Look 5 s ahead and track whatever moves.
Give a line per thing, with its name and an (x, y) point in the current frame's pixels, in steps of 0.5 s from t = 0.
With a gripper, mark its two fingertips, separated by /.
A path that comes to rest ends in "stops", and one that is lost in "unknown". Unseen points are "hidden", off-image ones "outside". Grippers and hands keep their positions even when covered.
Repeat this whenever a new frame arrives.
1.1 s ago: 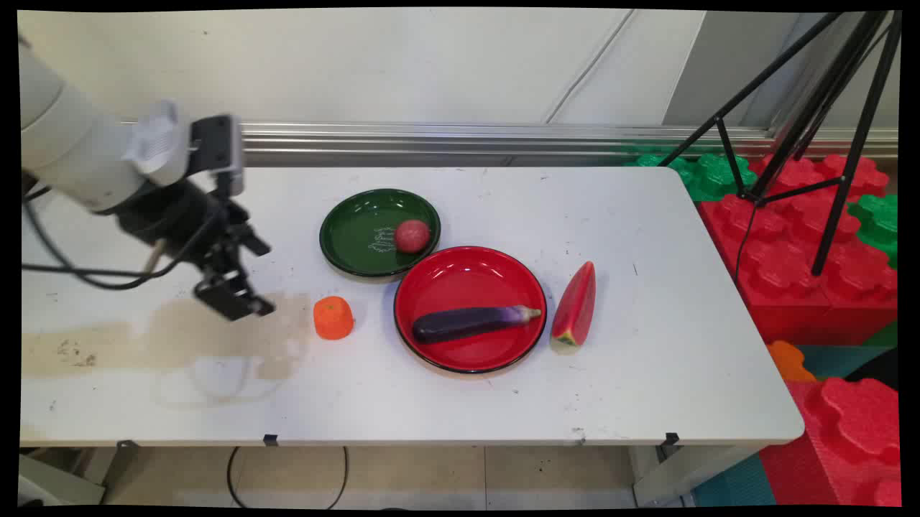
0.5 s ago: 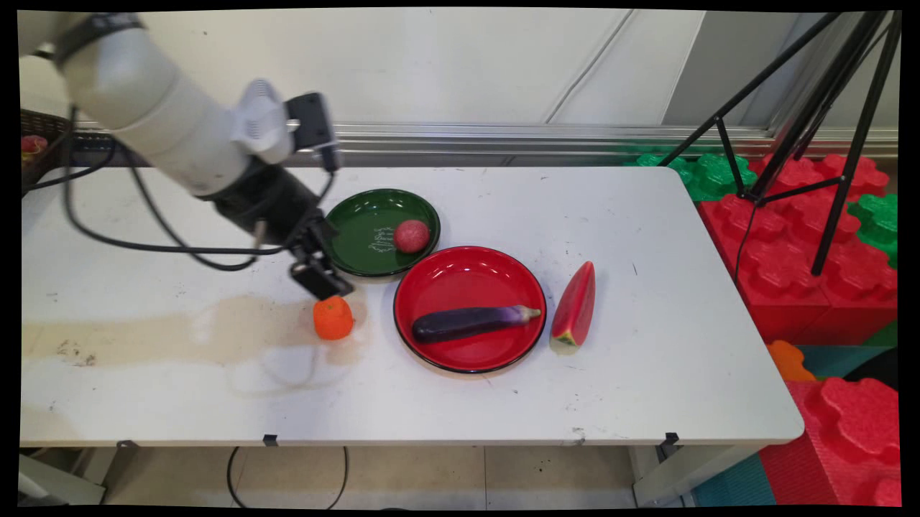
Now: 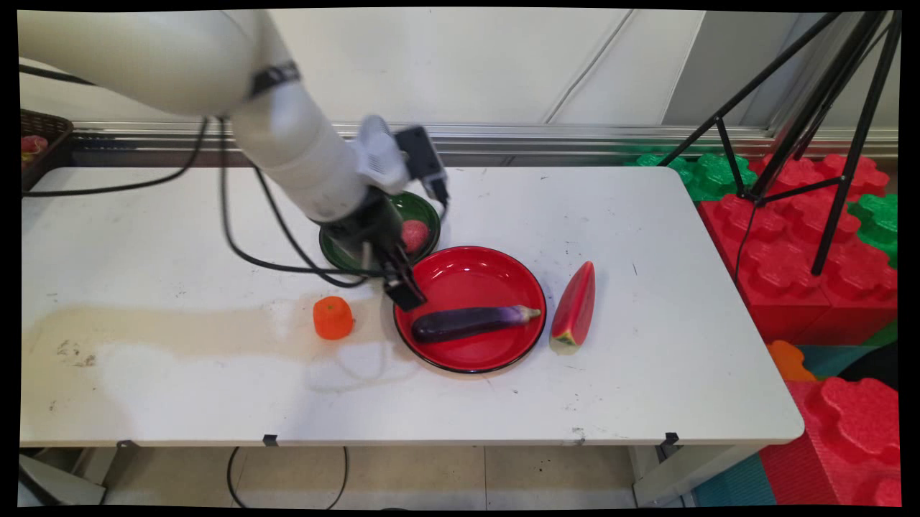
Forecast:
purple eggplant: (470, 322) (470, 322) (469, 316) (469, 310) (441, 288) (389, 251) (336, 214) (270, 205) (243, 227) (242, 250) (250, 269)
black robot gripper: (420, 303)/(411, 258) (460, 333)/(452, 288) (466, 328)/(459, 293) (470, 322)/(465, 296) (445, 298)/(439, 277) (394, 258)/(386, 240) (344, 218)/(333, 203) (279, 209)/(269, 194) (257, 227)/(246, 211) (258, 250)/(246, 234) (267, 267)/(255, 251)

